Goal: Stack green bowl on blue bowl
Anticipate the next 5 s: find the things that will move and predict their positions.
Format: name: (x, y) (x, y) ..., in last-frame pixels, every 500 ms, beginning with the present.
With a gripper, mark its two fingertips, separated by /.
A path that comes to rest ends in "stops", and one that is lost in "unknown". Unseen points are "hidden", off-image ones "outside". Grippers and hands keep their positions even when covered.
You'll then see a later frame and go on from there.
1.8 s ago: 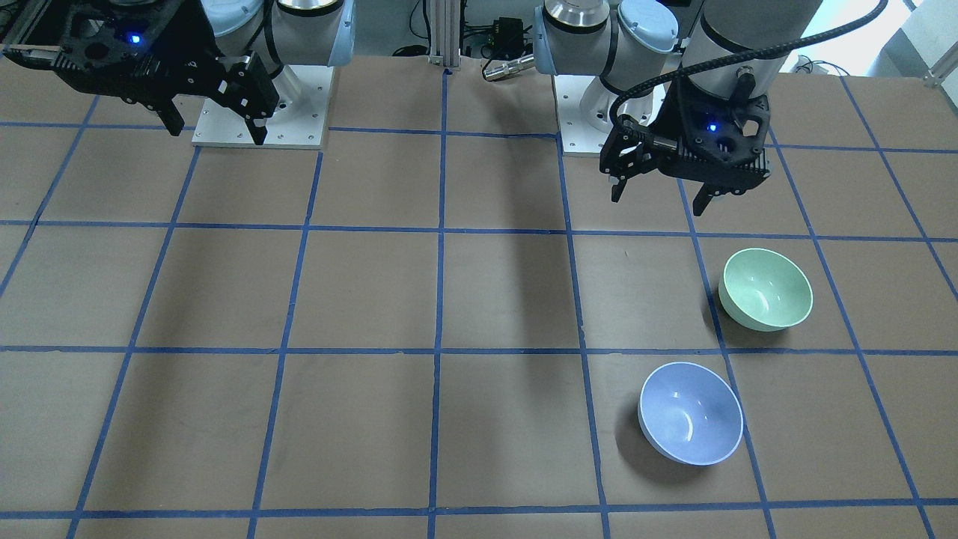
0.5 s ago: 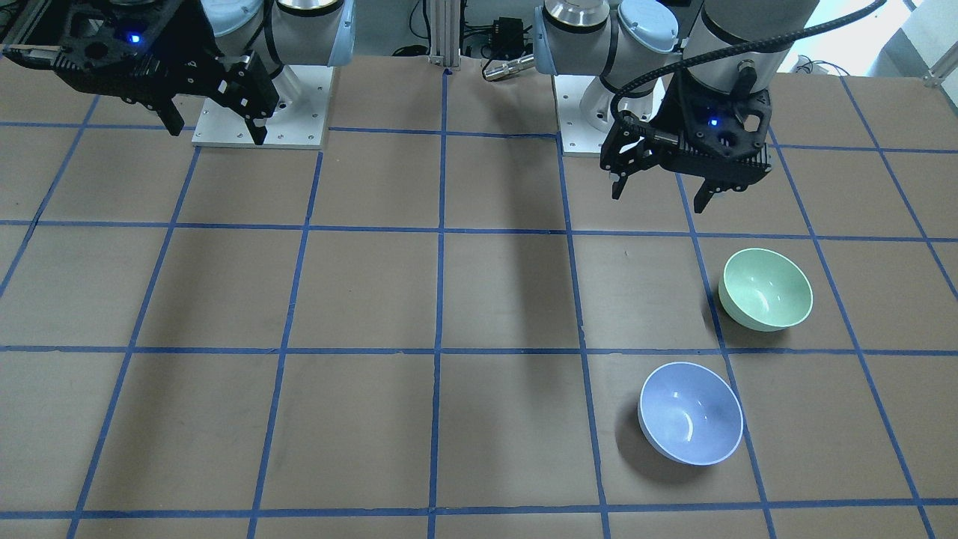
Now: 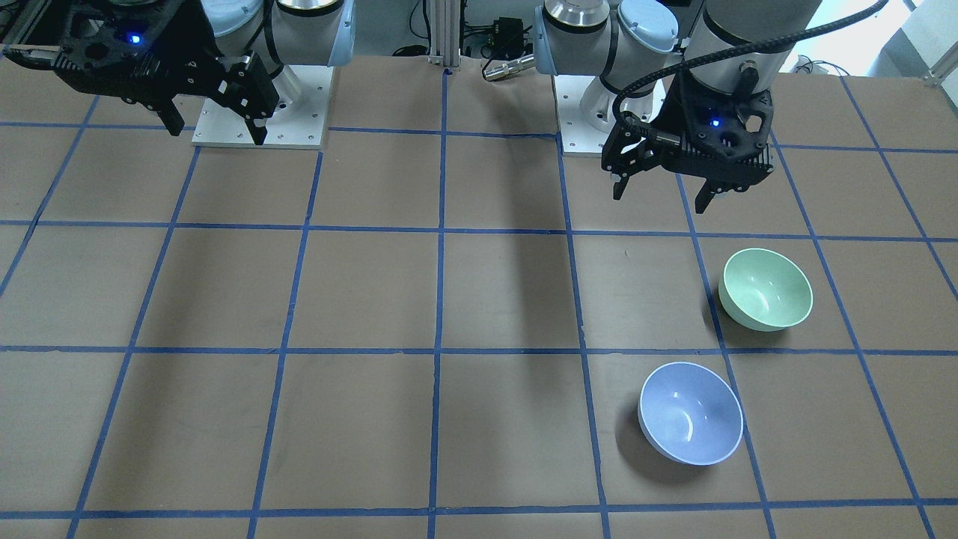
robot's left gripper: (692, 209)/(618, 197) (700, 210)/(628, 199) (765, 229)/(698, 217) (794, 242)/(733, 235) (820, 268)/(766, 263) (835, 284)/(784, 279) (837, 294)/(790, 288) (819, 296)/(774, 291) (809, 292)/(767, 287) (802, 293)/(762, 288) (786, 295)/(767, 292)

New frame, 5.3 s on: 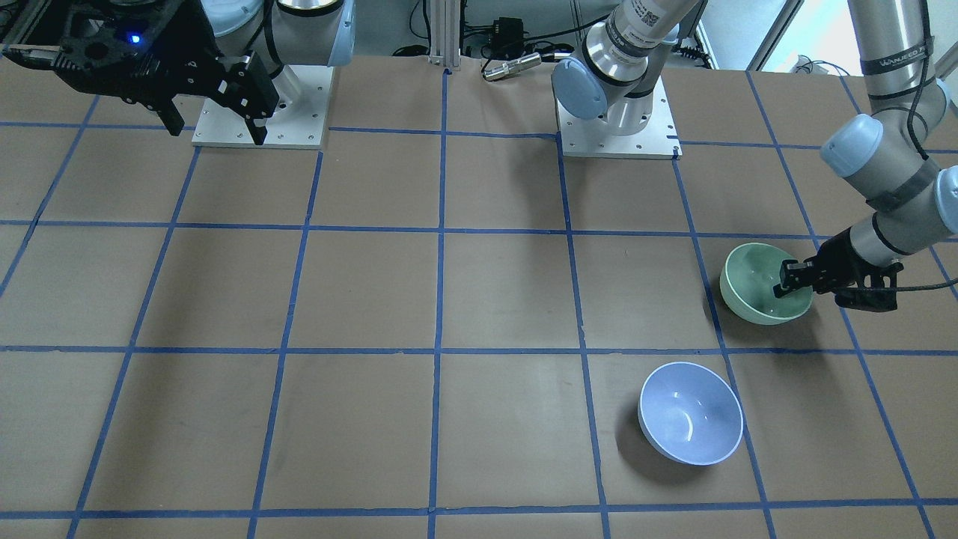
green bowl: (766, 284) (765, 284) (764, 286) (761, 298) (758, 312) (755, 327) (743, 355) (731, 384) (719, 410) (710, 410) (701, 410)
robot's left gripper: (780, 295)/(774, 294) (780, 296)/(774, 295) (784, 297)/(779, 296) (797, 295)/(794, 294) (805, 312)/(802, 311) (770, 340)/(767, 339) (756, 382)/(752, 382) (743, 408)/(739, 408) (741, 413)/(738, 413) (740, 412)/(734, 413) (759, 408)/(727, 410)

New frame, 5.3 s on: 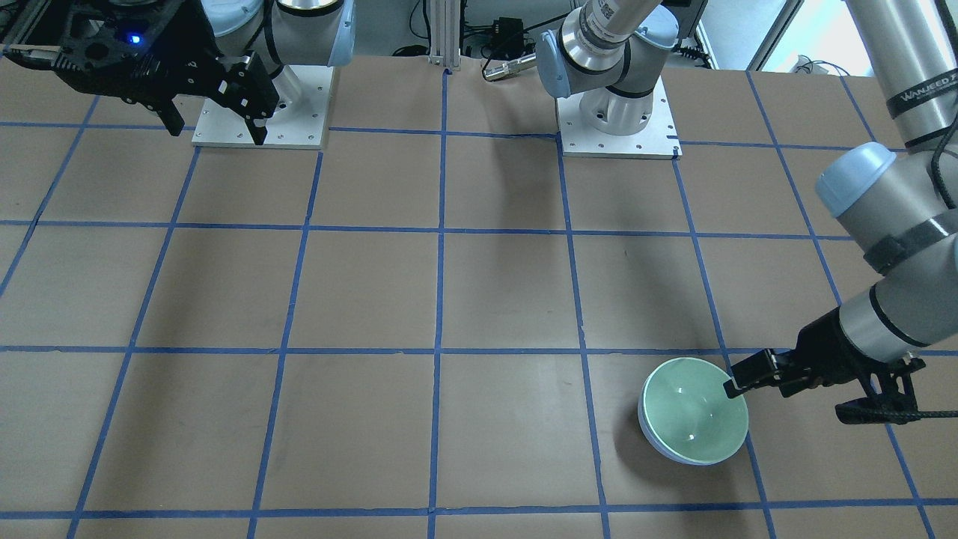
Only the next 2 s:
robot's left gripper: (776, 392)/(726, 392) (744, 340)/(678, 335) (706, 269)/(633, 262) (700, 233)/(626, 225) (700, 224)/(627, 215)

